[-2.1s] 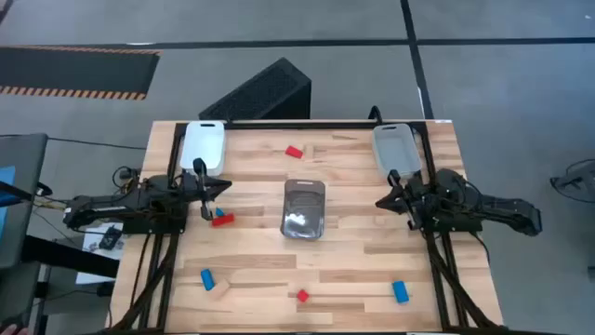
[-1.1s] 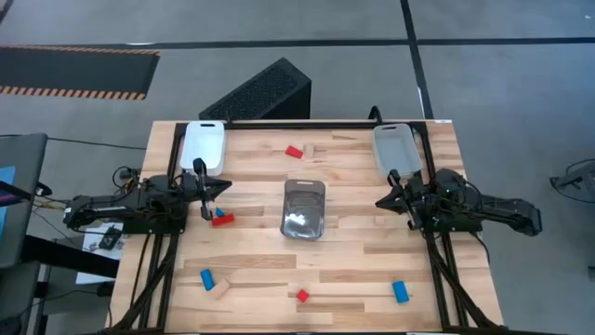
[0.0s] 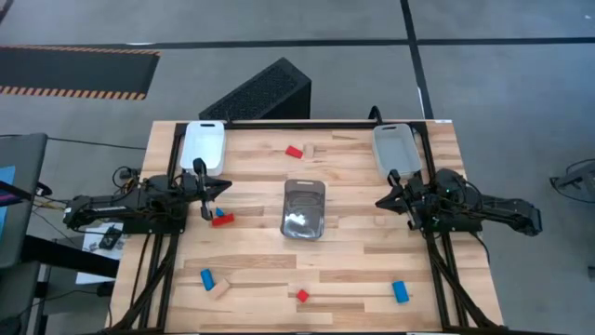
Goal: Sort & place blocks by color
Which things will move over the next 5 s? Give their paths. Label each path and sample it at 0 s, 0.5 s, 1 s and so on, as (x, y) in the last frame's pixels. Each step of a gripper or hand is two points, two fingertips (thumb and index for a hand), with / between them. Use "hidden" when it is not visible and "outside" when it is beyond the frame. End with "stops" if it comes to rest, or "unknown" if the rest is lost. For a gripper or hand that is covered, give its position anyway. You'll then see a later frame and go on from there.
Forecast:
robot's left gripper: (233, 184)/(233, 184) (232, 180)/(232, 181) (234, 188)/(234, 188) (232, 174)/(232, 174) (229, 168)/(229, 168) (225, 163)/(226, 163) (228, 160)/(232, 165) (242, 157)/(246, 160) (273, 131)/(278, 135) (298, 134)/(308, 144) (309, 140)/(319, 150)
robot's right gripper: (376, 206)/(375, 204) (373, 196)/(373, 193) (377, 166)/(378, 164) (371, 163)/(373, 159) (372, 151)/(381, 145) (370, 146)/(379, 141) (362, 156)/(369, 150) (365, 165)/(374, 158) stops

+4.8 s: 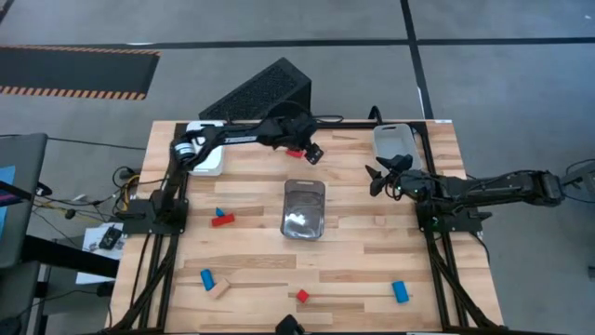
human hand: outside outside outside outside (315, 317)/(286, 310) (328, 325)/(308, 314) (332, 324)/(318, 313) (331, 323)/(318, 312) (324, 315)/(312, 303) (311, 307)/(305, 295) (297, 310)/(299, 296)
robot's left gripper: (305, 141)/(315, 150) (309, 143)/(319, 151) (304, 138)/(315, 147) (299, 142)/(307, 152) (315, 139)/(305, 150) (319, 147)/(305, 152) (318, 148)/(304, 149) (317, 149)/(303, 150) (316, 148)/(303, 150) (315, 145)/(302, 149) (315, 143)/(304, 150)
robot's right gripper: (365, 166)/(376, 158) (365, 170)/(376, 163) (365, 172)/(375, 165) (365, 171)/(375, 164) (365, 173)/(376, 164) (364, 180)/(374, 170) stops

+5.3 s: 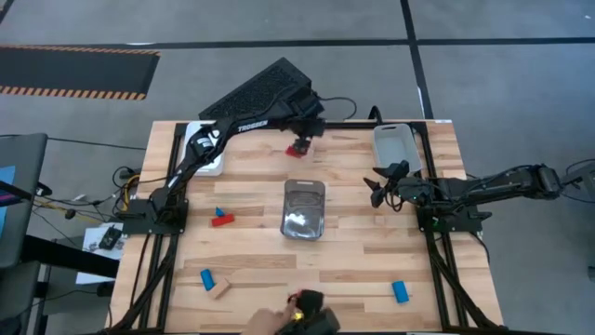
red cylinder block: (294, 152) (294, 152) (291, 152) (290, 151) (280, 149) (270, 145) stops
human hand: (291, 316)/(295, 300) outside outside outside outside outside (289, 330)/(281, 318) (286, 325)/(282, 312) (283, 323)/(283, 310) (279, 324)/(281, 312) (276, 325)/(278, 313)
robot's left gripper: (312, 128)/(310, 142) (306, 137)/(317, 146) (298, 145)/(310, 153) (298, 144)/(308, 150) (297, 147)/(302, 151) (292, 144)/(296, 148) (300, 139)/(302, 149) stops
robot's right gripper: (363, 178)/(372, 169) (363, 179)/(372, 170) (360, 188)/(369, 178) (360, 192)/(367, 182) (360, 192)/(367, 182) (360, 195)/(366, 186) stops

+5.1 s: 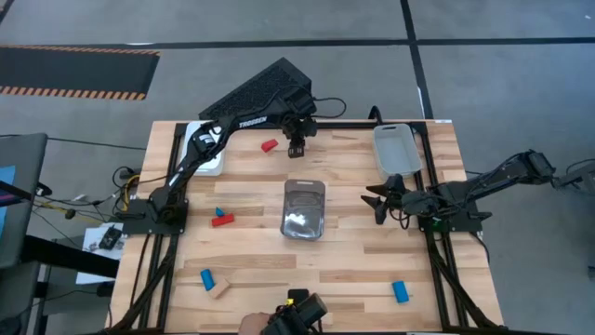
plain wooden block: hidden hidden hidden hidden (293, 156) (274, 162) (273, 178) (277, 185) (272, 184) (250, 165) (233, 148)
robot's left gripper: (302, 142)/(302, 147) (302, 137)/(303, 142) (309, 140)/(309, 145) (310, 143)/(310, 148) (292, 149)/(293, 154) (268, 161)/(270, 166) (276, 181)/(276, 187) (284, 190)/(285, 196) (274, 185)/(275, 191) (241, 164)/(245, 168) (212, 145)/(217, 147)
robot's right gripper: (360, 197)/(366, 188) (361, 195)/(367, 187) (361, 196)/(366, 188) (361, 200)/(366, 191) (363, 205)/(367, 195) (360, 200)/(365, 191) (348, 213)/(351, 199) (336, 223)/(338, 209) (326, 225)/(329, 210) stops

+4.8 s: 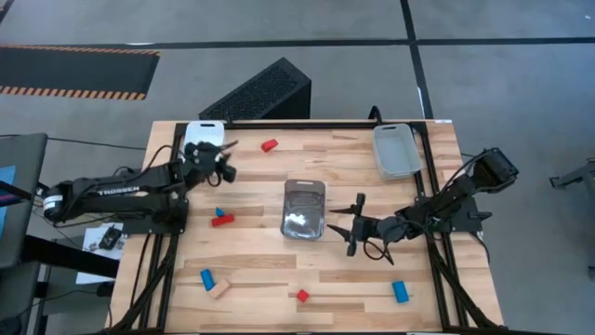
plain wooden block: (233, 148) hidden hidden hidden hidden hidden (197, 154) stops
robot's left gripper: (223, 150)/(227, 153) (197, 140)/(203, 141) (197, 147)/(202, 147) (194, 147)/(203, 149) (196, 144)/(206, 146) (234, 150)/(238, 153) (267, 168)/(269, 173) (288, 174)/(292, 185) (342, 183)/(345, 195) (378, 188)/(380, 201) (397, 189)/(399, 202)
robot's right gripper: (326, 226)/(329, 211) (326, 224)/(330, 209) (325, 219)/(329, 205) (325, 220)/(329, 206) (327, 213)/(332, 200) (338, 198)/(346, 185) (363, 190)/(372, 177) (369, 188)/(378, 177) (380, 173)/(389, 163) (384, 173)/(392, 163) (391, 164)/(399, 155)

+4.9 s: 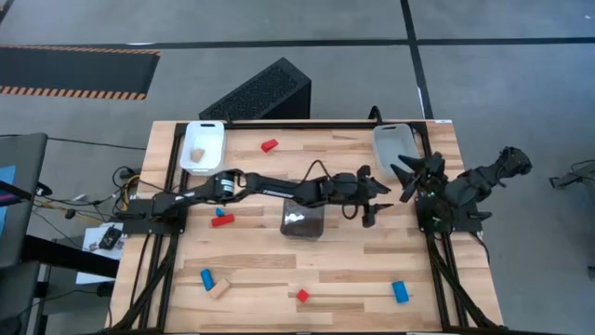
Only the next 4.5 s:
robot's left gripper: (392, 190)/(394, 203) (395, 193)/(397, 205) (386, 202)/(387, 214) (383, 209)/(383, 221) (380, 215)/(380, 228) (379, 216)/(379, 228) (380, 216)/(380, 227) (380, 218)/(380, 225) (380, 202)/(381, 209) (370, 196)/(371, 203)

